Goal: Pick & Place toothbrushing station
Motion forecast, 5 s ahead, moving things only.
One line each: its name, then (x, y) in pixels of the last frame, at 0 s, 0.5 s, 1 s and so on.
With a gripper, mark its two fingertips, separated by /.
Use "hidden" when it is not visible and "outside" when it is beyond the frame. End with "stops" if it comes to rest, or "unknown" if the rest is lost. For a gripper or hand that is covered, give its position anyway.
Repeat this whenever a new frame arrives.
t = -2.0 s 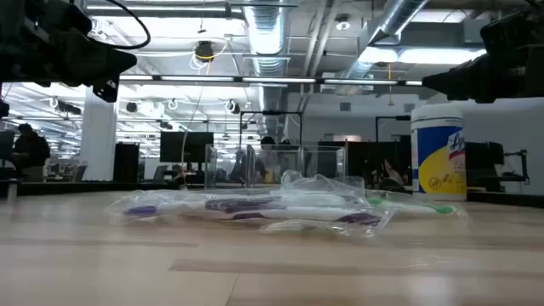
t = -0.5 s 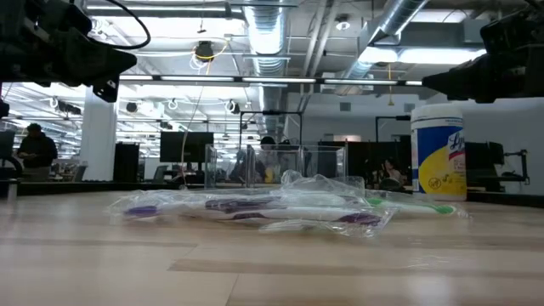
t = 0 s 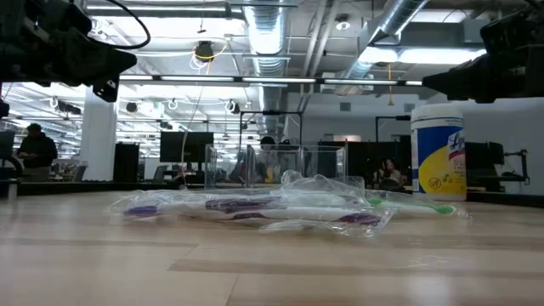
robot's left gripper: (135, 61)/(135, 61) (134, 31)/(134, 31) (133, 26)/(133, 26) (131, 14)/(131, 14) (137, 15)/(137, 15) (157, 50)/(157, 50) outside outside (279, 76)/(280, 70) (282, 121)/(284, 117) (295, 140)/(297, 137)
robot's right gripper: (421, 85)/(421, 85) (420, 86)/(420, 86) (422, 83)/(422, 83) (423, 67)/(423, 67) (419, 68)/(419, 68) (418, 54)/(418, 54) (430, 13)/(430, 13) outside outside outside outside

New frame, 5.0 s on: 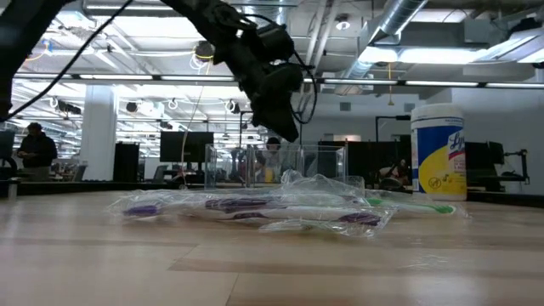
robot's left gripper: (295, 140)/(297, 137) (300, 167)/(302, 164) (297, 176)/(300, 174) (307, 184)/(310, 182) (315, 177)/(318, 174) (315, 196)/(318, 194) (303, 203)/(305, 200) (301, 202)/(301, 202) (292, 200)/(292, 200) (299, 172)/(299, 172) (281, 153)/(280, 150)

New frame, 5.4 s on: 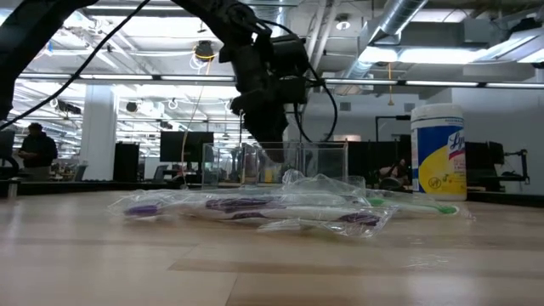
small teal bottle with white cap: hidden hidden hidden hidden hidden (264, 184) (283, 162) (332, 46) hidden hidden (315, 10)
robot's left gripper: (280, 162)/(276, 160) (284, 166)/(280, 165) (284, 182)/(280, 181) (281, 200)/(278, 199) (280, 202)/(278, 202) (292, 188)/(291, 188) (311, 164)/(311, 163) (345, 32)/(347, 26) outside outside outside

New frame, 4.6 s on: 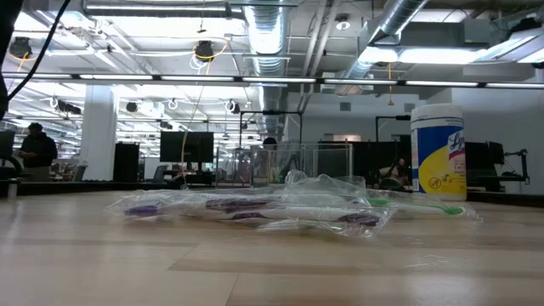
small teal bottle with white cap: hidden (315, 10) (284, 55) (272, 87) (276, 110) (270, 127) (264, 144) (274, 139) (283, 132) (275, 145) (267, 157)
clear plastic organizer: (284, 168) (284, 168) (284, 168) (284, 168) (282, 168) (277, 168) (272, 168) stops
robot's left gripper: outside outside (288, 39)/(291, 31) (281, 59)/(284, 53) (288, 92)/(291, 87) (289, 104)/(292, 99) (285, 116)/(288, 111) (288, 113)/(290, 108) (299, 101)/(301, 97) stops

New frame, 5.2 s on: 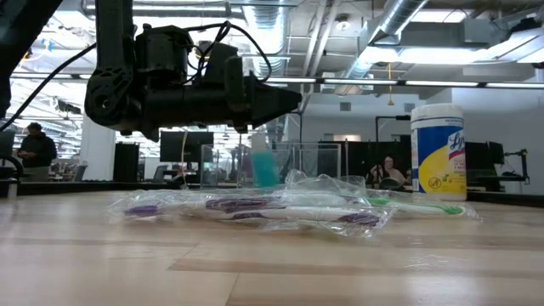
robot's left gripper: (299, 103)/(302, 97) (299, 102)/(301, 97) (273, 64)/(273, 58) (220, 37)/(220, 31) (226, 89)/(226, 89) (235, 100)/(235, 100) (237, 117)/(237, 117) (242, 118)/(242, 118) (255, 132)/(255, 132) (244, 130)/(244, 130) (245, 130)/(245, 130)

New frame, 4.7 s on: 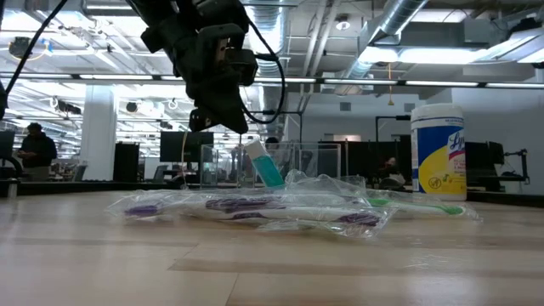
robot's left gripper: (244, 130)/(244, 130) (246, 129)/(246, 129) (251, 141)/(251, 141) (259, 140)/(259, 140) (295, 114)/(295, 114) (298, 83)/(298, 83) (284, 116)/(284, 116) (283, 92)/(283, 92) (271, 88)/(271, 88) (258, 104)/(258, 104) (253, 119)/(253, 119)
robot's right gripper: outside outside outside outside outside (378, 20)/(380, 24) (384, 110)/(386, 113) (368, 169)/(371, 172) (341, 187)/(344, 190) (328, 174)/(331, 179) (320, 164)/(323, 169)

